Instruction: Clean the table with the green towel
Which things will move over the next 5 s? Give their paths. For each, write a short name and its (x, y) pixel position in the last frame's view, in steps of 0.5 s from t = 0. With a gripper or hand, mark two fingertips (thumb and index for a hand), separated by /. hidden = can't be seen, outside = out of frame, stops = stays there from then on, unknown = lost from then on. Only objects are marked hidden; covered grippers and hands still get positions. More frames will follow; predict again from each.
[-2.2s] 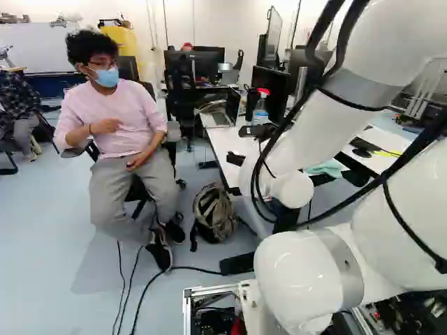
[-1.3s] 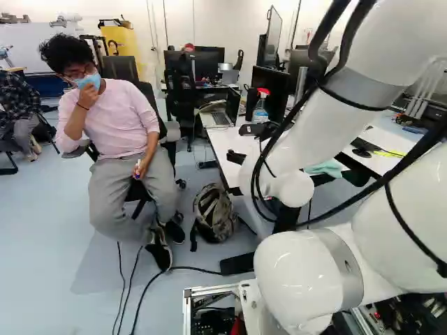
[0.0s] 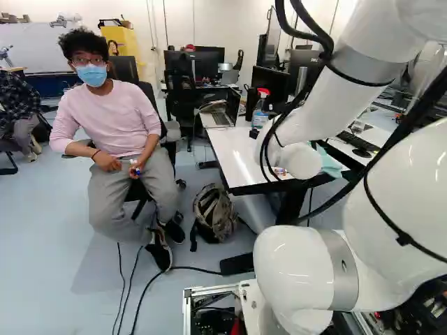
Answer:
robot gripper: (276, 163)/(295, 163) (285, 159)/(304, 159) (294, 155)/(312, 155) (302, 152)/(321, 152) (308, 152)/(326, 153) (310, 155)/(327, 156) (311, 158)/(328, 158) (313, 159)/(327, 160) (315, 159)/(325, 160) (316, 158)/(323, 159) (315, 155)/(321, 156)

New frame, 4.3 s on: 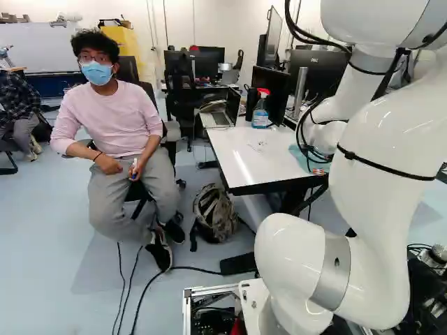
green towel: (318, 161) (317, 159) (315, 157) (314, 154) (307, 144) (297, 140) (289, 137) (284, 135) (278, 133) (276, 135) (275, 139)
robot gripper: (316, 159)/(323, 160) (315, 156)/(322, 157) (315, 153)/(320, 154) (314, 150)/(318, 151) (306, 140)/(311, 140) (296, 134)/(301, 134) (289, 131)/(294, 132) (283, 129)/(288, 130) (278, 127)/(283, 128) (275, 131)/(280, 131) (274, 135)/(279, 136)
human hand on the left: (120, 163)/(122, 171) (120, 163)/(122, 171) (120, 163)/(122, 171) (120, 163)/(122, 171) (120, 163)/(122, 171) (120, 163)/(122, 171) (122, 163)/(124, 170) (125, 162)/(127, 168) (128, 161)/(131, 166) stops

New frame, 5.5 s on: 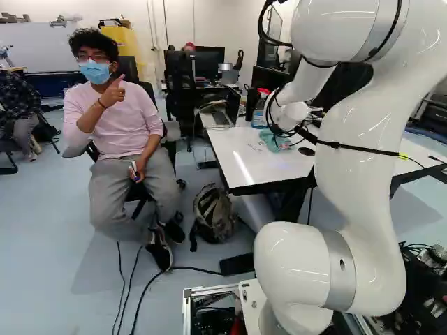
green towel: (275, 140) (276, 142) (274, 142) (271, 142) (264, 141) (256, 142) (256, 145) (261, 148) (268, 149) (275, 147) (271, 142)
robot gripper: (274, 138)/(279, 139) (274, 139)/(279, 140) (271, 140)/(276, 140) (268, 140)/(273, 141) (261, 140)/(266, 140) (254, 140)/(259, 140) (255, 143)/(260, 144) (261, 147)/(266, 147) (269, 146)/(274, 147) (274, 144)/(279, 144) (270, 140)/(275, 141)
human hand on the left: (120, 85)/(124, 75) (132, 162)/(131, 170) (132, 163)/(131, 171) (133, 164)/(131, 171) (132, 165)/(131, 172) (131, 165)/(131, 173) (131, 165)/(130, 173) (131, 166)/(128, 174) (131, 167)/(129, 174) (133, 166)/(135, 172) (131, 165)/(133, 172)

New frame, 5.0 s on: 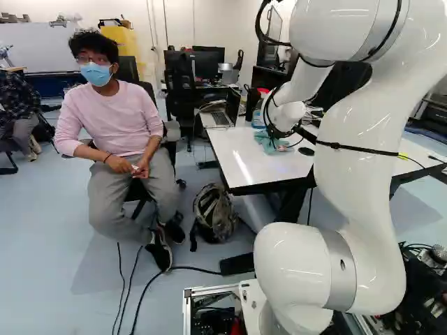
green towel: (271, 142) (265, 140) (258, 140) (256, 143) (255, 147) (260, 150) (266, 150) (273, 148) (273, 145) stops
robot gripper: (270, 140)/(275, 141) (263, 137)/(268, 138) (256, 137)/(261, 138) (255, 140)/(260, 141) (254, 144)/(259, 144) (260, 147)/(265, 148) (267, 148)/(272, 149) (273, 146)/(278, 147) (272, 142)/(277, 143) (274, 140)/(279, 141) (277, 139)/(282, 140)

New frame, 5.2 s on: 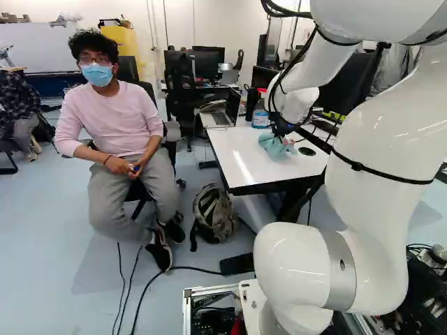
green towel: (277, 145) (284, 144) (291, 143) (295, 142) (291, 138) (286, 135) (282, 137) (279, 140) (279, 143) (280, 144) (281, 146)
robot gripper: (278, 139)/(283, 140) (284, 137)/(289, 138) (289, 136)/(294, 136) (293, 134)/(298, 135) (289, 131)/(294, 131) (285, 128)/(289, 129) (281, 131)/(286, 131) (278, 133)/(283, 134) (277, 137)/(282, 137) (278, 140)/(283, 141) (279, 143)/(284, 144)

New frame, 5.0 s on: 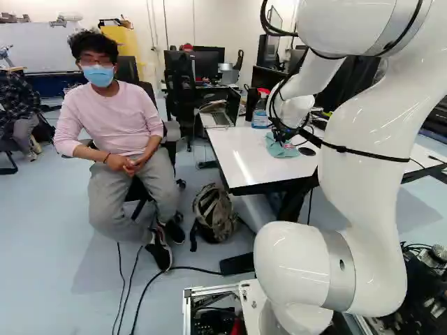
green towel: (281, 146) (281, 146) (281, 146) (281, 146) (272, 145) (263, 145) (257, 146) (261, 149) (268, 150) (273, 148) (275, 146)
robot gripper: (279, 143)/(284, 144) (278, 143)/(283, 144) (277, 144)/(282, 144) (277, 144)/(281, 144) (267, 143)/(272, 144) (259, 143)/(264, 143) (253, 143)/(258, 144) (259, 147)/(264, 148) (267, 148)/(272, 148) (273, 146)/(278, 146) (275, 143)/(279, 144)

